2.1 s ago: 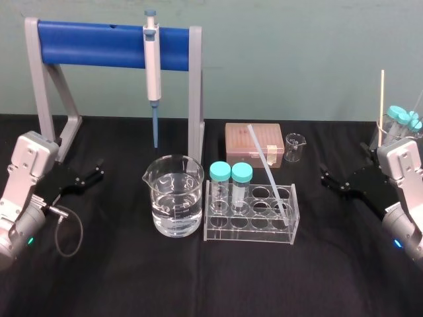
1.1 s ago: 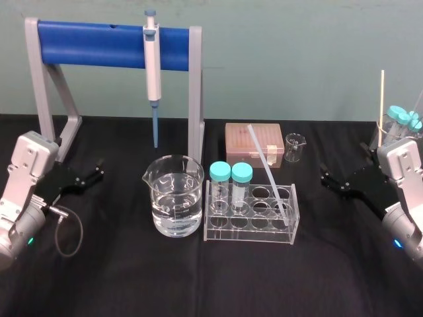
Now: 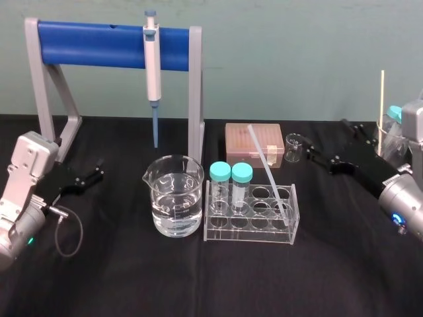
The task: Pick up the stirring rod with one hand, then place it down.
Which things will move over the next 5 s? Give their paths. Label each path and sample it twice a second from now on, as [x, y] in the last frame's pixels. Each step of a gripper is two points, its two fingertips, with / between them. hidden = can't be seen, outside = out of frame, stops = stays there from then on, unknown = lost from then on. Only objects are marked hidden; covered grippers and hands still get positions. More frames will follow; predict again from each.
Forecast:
translucent white stirring rod: [268, 175] [268, 175] [268, 175] [268, 175] [268, 175] [268, 175] [270, 174] [273, 173] [275, 171] [276, 167] [274, 157]
robot's right gripper: [301, 138]/[336, 122] [273, 139]/[305, 119] [256, 143]/[284, 122] [246, 144]/[273, 122] [241, 144]/[269, 123] [240, 143]/[267, 122] [244, 139]/[262, 124] [252, 134]/[258, 130] [254, 134]/[257, 131] [255, 127]/[258, 125] [254, 121]/[257, 119]

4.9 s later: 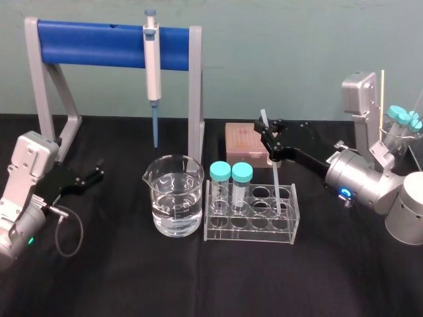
translucent white stirring rod: [273, 162] [278, 135] [290, 120] [302, 105] [306, 100] [304, 103] [303, 103] [303, 103] [302, 104] [300, 108] [297, 113]
robot's right gripper: [253, 122]/[256, 120] [260, 95]/[264, 93] [286, 50]/[290, 48] [295, 51]/[298, 49] [293, 56]/[297, 54] [290, 58]/[294, 55] [289, 58]/[293, 55] [289, 58]/[293, 55] [288, 57]/[292, 55] [286, 64]/[289, 61] [282, 70]/[285, 67]

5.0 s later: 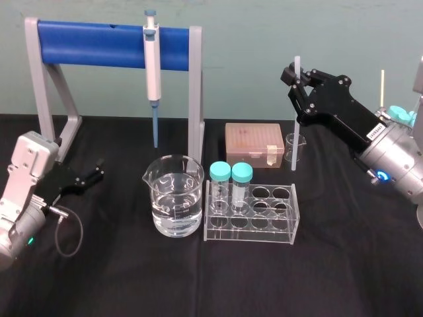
translucent white stirring rod: [297, 113] [291, 122] [288, 134] [286, 142] [283, 147] [281, 154] [280, 159] [278, 164] [278, 168] [275, 171] [274, 173]
robot's right gripper: [282, 70]/[285, 67] [277, 79]/[280, 77] [272, 93]/[275, 91] [272, 103]/[275, 101] [272, 105]/[275, 103] [269, 116]/[272, 114] [266, 121]/[269, 119] [264, 129]/[267, 127] [264, 131]/[267, 129] [257, 132]/[270, 124] [250, 137]/[277, 120]

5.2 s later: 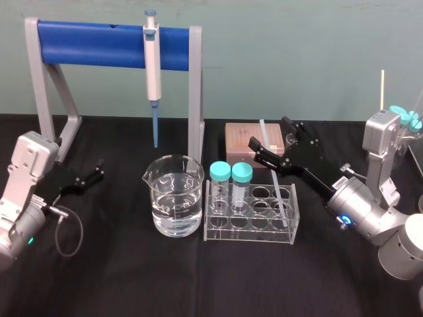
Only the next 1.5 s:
robot's right gripper: [249, 137]/[278, 120] [307, 114]/[345, 105] [310, 135]/[346, 127] [310, 133]/[346, 125]

